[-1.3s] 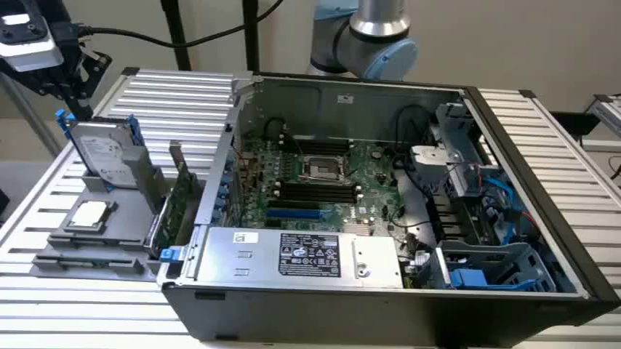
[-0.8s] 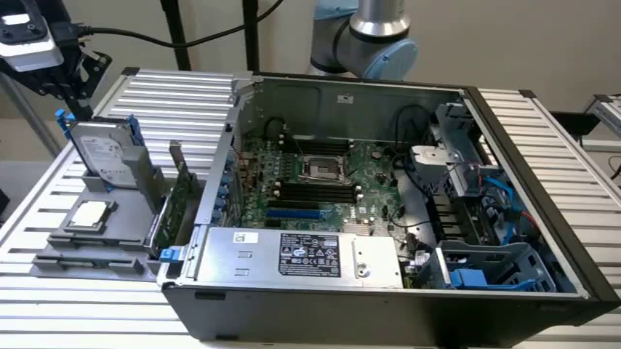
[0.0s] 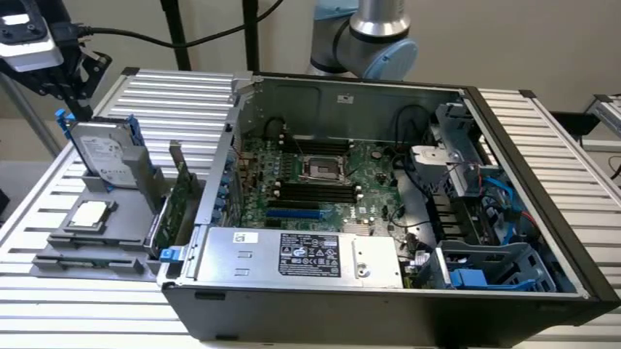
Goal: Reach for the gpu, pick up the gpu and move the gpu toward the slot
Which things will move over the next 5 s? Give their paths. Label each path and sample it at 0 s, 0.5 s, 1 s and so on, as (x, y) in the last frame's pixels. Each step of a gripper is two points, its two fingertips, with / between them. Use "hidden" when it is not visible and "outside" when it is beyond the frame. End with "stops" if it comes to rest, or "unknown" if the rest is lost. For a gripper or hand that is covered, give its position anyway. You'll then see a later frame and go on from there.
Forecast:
black two-finger gripper: (82, 119)/(87, 118) (87, 127)/(93, 126) (93, 134)/(98, 133) (100, 141)/(106, 140) (113, 147)/(119, 146) (127, 153)/(132, 152) (140, 160)/(146, 159) (143, 161)/(148, 160) (143, 161)/(148, 160) (143, 161)/(148, 160) (138, 160)/(153, 160)

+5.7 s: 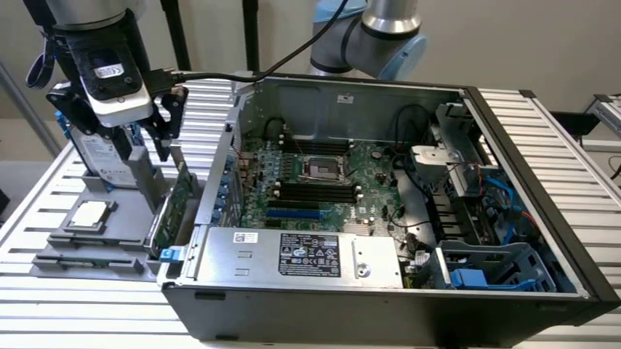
black two-finger gripper: (127, 159)/(163, 160) (127, 163)/(163, 165) (127, 168)/(163, 170) (127, 173)/(163, 174) (129, 177)/(164, 179) (130, 181)/(165, 183) (133, 186)/(167, 188) (135, 191)/(169, 193) (138, 194)/(171, 197) (140, 197)/(173, 200) (142, 200)/(174, 202)

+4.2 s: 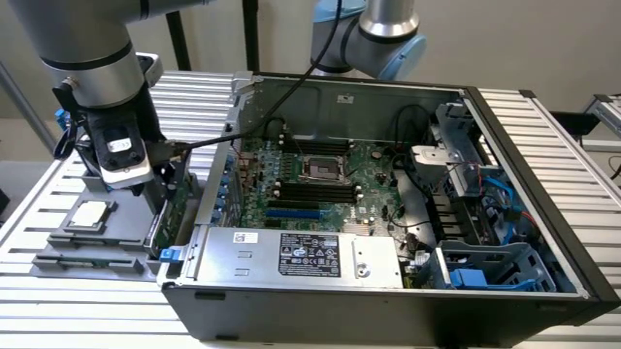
black two-finger gripper: (139, 196)/(172, 199) (141, 198)/(173, 201) (143, 200)/(175, 203) (145, 203)/(177, 206) (147, 205)/(178, 208) (147, 206)/(179, 208) (147, 206)/(179, 208) (149, 206)/(177, 209) (152, 208)/(174, 210) (156, 210)/(171, 211) (157, 210)/(169, 211)

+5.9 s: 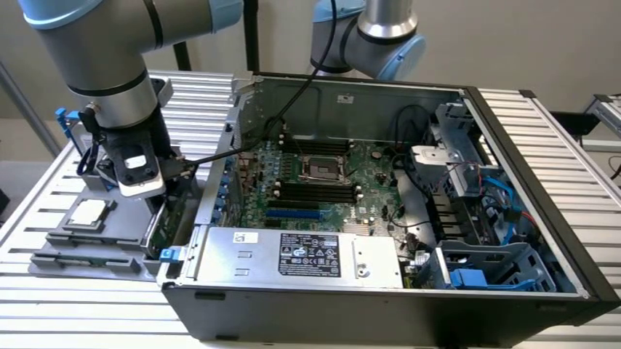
green graphics card: (168, 207) (168, 207) (168, 207) (168, 207) (169, 207) (169, 206) (169, 205) (165, 201) (161, 197) (156, 191) (152, 182)
black two-finger gripper: (157, 210)/(168, 211) (157, 210)/(168, 211) (157, 210)/(168, 211) (157, 210)/(168, 211) (157, 210)/(169, 211) (157, 210)/(169, 210) (157, 208)/(169, 208) (154, 202)/(166, 203) (150, 195)/(162, 196) (146, 185)/(160, 186) (144, 172)/(158, 174)

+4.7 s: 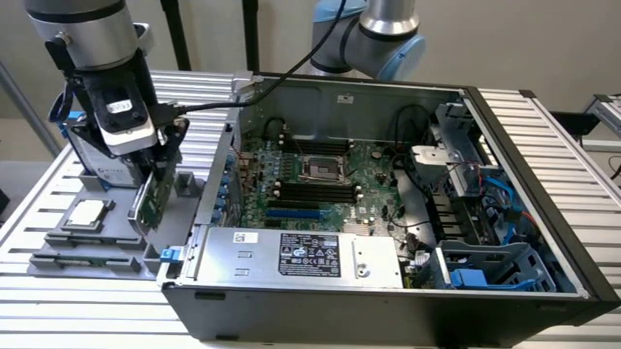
green graphics card: (154, 188) (151, 179) (149, 169) (149, 158) (159, 146) (172, 134) (187, 121) (207, 120) (227, 121) (246, 124) (266, 127)
black two-finger gripper: (146, 180)/(159, 181) (143, 167)/(157, 169) (141, 154)/(155, 156) (141, 142)/(155, 143) (150, 127)/(166, 129) (164, 113)/(180, 115) (180, 100)/(196, 102) (200, 98)/(217, 100) (221, 99)/(238, 101) (242, 102)/(258, 104) (264, 106)/(279, 108)

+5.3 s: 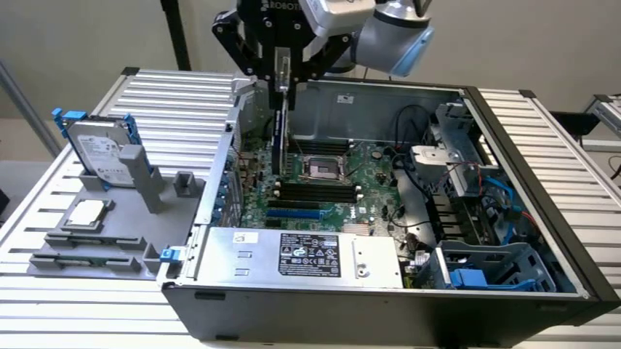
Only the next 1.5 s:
green graphics card: (280, 129) (301, 133) (321, 137) (340, 142)
black two-finger gripper: (277, 109)/(291, 111) (297, 113)/(311, 115) (315, 118)/(330, 119) (333, 121)/(348, 123)

